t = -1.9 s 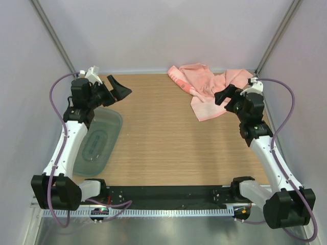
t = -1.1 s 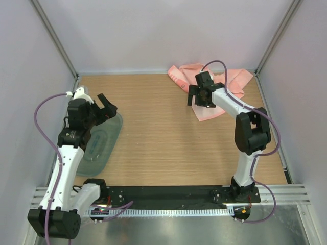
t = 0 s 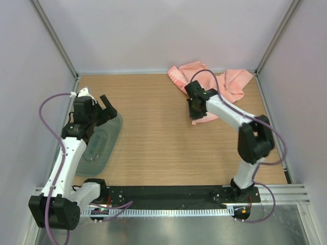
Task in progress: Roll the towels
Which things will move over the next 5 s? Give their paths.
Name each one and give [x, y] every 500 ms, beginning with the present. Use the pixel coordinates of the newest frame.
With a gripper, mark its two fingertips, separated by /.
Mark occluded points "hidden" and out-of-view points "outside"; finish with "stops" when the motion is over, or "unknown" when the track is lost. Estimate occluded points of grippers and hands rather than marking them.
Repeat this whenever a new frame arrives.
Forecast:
pink rabbit-print towel: [198, 99] [210, 157] [212, 165] [213, 166] [208, 164] [194, 157] [181, 150] [169, 146] [162, 144] [164, 138] [163, 141]
robot's left gripper: [100, 118]/[116, 110] [118, 113]/[134, 107] [148, 127]/[164, 128] [168, 156]/[182, 160] [180, 162]/[184, 163] [183, 156]/[183, 156] [159, 127]/[160, 127] [154, 137]/[154, 137] [151, 137]/[151, 137] [144, 129]/[144, 129] [135, 121]/[136, 121]
robot's right gripper: [195, 118]/[196, 118] [214, 121]/[235, 124] [214, 129]/[235, 131] [213, 132]/[234, 133] [214, 135]/[235, 136] [213, 136]/[234, 137] [203, 138]/[222, 139] [178, 127]/[195, 128] [178, 131]/[183, 131] [185, 121]/[186, 121] [208, 123]/[228, 124]

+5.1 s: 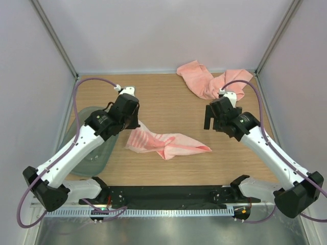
pink rabbit-print towel: [162, 143] [159, 132] [156, 121] [153, 110] [158, 109] [163, 107] [176, 108] [186, 133] [177, 158] [178, 155] [181, 149]
robot's left gripper: [136, 121]/[136, 121] [139, 121]/[139, 121] [155, 82]/[155, 82] [162, 61]/[162, 61] [164, 55]/[164, 55] [162, 58]/[162, 58] [194, 66]/[194, 66] [153, 118]/[153, 118] [146, 157]/[146, 157] [144, 156]/[145, 156] [143, 151]/[143, 151]
robot's right gripper: [209, 124]/[229, 126] [195, 140]/[212, 142] [190, 138]/[207, 140] [189, 138]/[206, 140] [189, 137]/[206, 140] [196, 125]/[212, 131] [206, 115]/[220, 124] [215, 112]/[230, 121] [192, 125]/[206, 130] [180, 140]/[192, 140] [192, 137]/[192, 137]

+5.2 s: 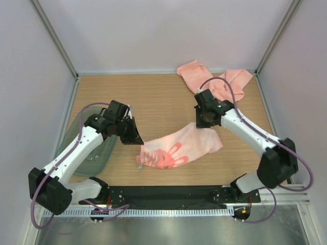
pink rabbit-print towel: [182, 147] [181, 146] [181, 146] [181, 146] [181, 146] [181, 146] [181, 146] [181, 146] [180, 146] [179, 144] [178, 138]
robot's left gripper: [143, 143]/[143, 143] [142, 144]/[142, 144] [140, 145]/[140, 145] [139, 146]/[139, 146] [139, 143]/[139, 143] [138, 142]/[139, 142] [138, 143]/[138, 143] [137, 143]/[138, 143] [136, 144]/[137, 144] [136, 145]/[137, 145] [139, 129]/[139, 129]
robot's right gripper: [198, 127]/[199, 127] [193, 135]/[211, 135] [187, 114]/[203, 117] [195, 123]/[197, 123] [191, 120]/[191, 120] [188, 143]/[203, 144] [191, 127]/[205, 127] [195, 130]/[201, 130] [191, 127]/[205, 128] [197, 128]/[197, 128] [211, 118]/[220, 120]

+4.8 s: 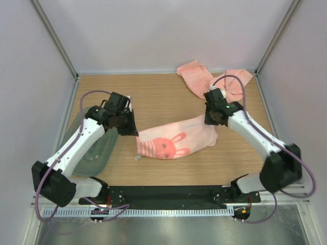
pink rabbit-print towel: [178, 139] [178, 135] [180, 136] [180, 136] [190, 133] [185, 133] [165, 137] [159, 138] [159, 138] [162, 136] [172, 142]
robot's left gripper: [138, 134]/[138, 134] [152, 110]/[152, 110] [152, 117]/[152, 117] [151, 117]/[152, 117] [147, 117]/[147, 117] [136, 130]/[136, 130] [142, 105]/[142, 105] [143, 111]/[143, 111] [143, 114]/[143, 114] [142, 114]/[142, 114] [131, 121]/[131, 121]
robot's right gripper: [209, 122]/[209, 122] [207, 127]/[224, 131] [212, 121]/[225, 126] [215, 131]/[218, 132] [224, 123]/[226, 123] [239, 130]/[240, 131] [215, 106]/[229, 114] [202, 139]/[214, 144] [199, 143]/[207, 146] [204, 142]/[204, 142] [215, 125]/[215, 126]

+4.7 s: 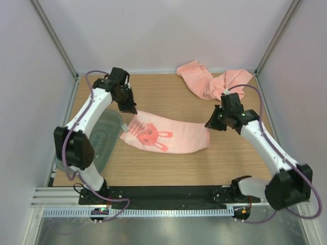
pink rabbit-print towel: [165, 134] [179, 149] [182, 147] [179, 135] [179, 130] stops
robot's left gripper: [137, 113]/[137, 113] [127, 131]/[127, 131] [135, 126]/[135, 126] [144, 105]/[145, 105] [130, 110]/[141, 106] [124, 139]/[135, 136] [129, 141]/[137, 138] [132, 144]/[137, 142] [136, 142]/[137, 142] stops
robot's right gripper: [207, 126]/[207, 126] [230, 137]/[230, 137] [229, 125]/[229, 125] [212, 106]/[219, 110] [217, 100]/[232, 108] [217, 130]/[231, 138] [217, 130]/[232, 138] [215, 131]/[229, 138] [212, 136]/[225, 143] [217, 145]/[223, 151] [219, 149]/[224, 152]

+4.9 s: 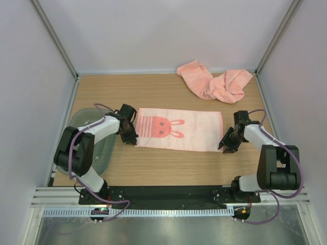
robot's left gripper: [135, 144]/[135, 144] [135, 144]/[135, 144] [134, 144]/[134, 144] [133, 147]/[133, 147] [137, 134]/[137, 134] [136, 126]/[137, 126] [137, 122]/[137, 122] [132, 123]/[138, 122] [127, 118]/[134, 116] [135, 140]/[139, 139] [135, 140]/[139, 139]
robot's right gripper: [219, 149]/[224, 152] [221, 151]/[221, 151] [225, 144]/[225, 145] [227, 143]/[228, 143] [225, 135]/[225, 135] [223, 128]/[223, 128] [222, 124]/[223, 124] [216, 120]/[226, 128] [211, 110]/[220, 116] [163, 133]/[163, 133] [150, 137]/[150, 137]

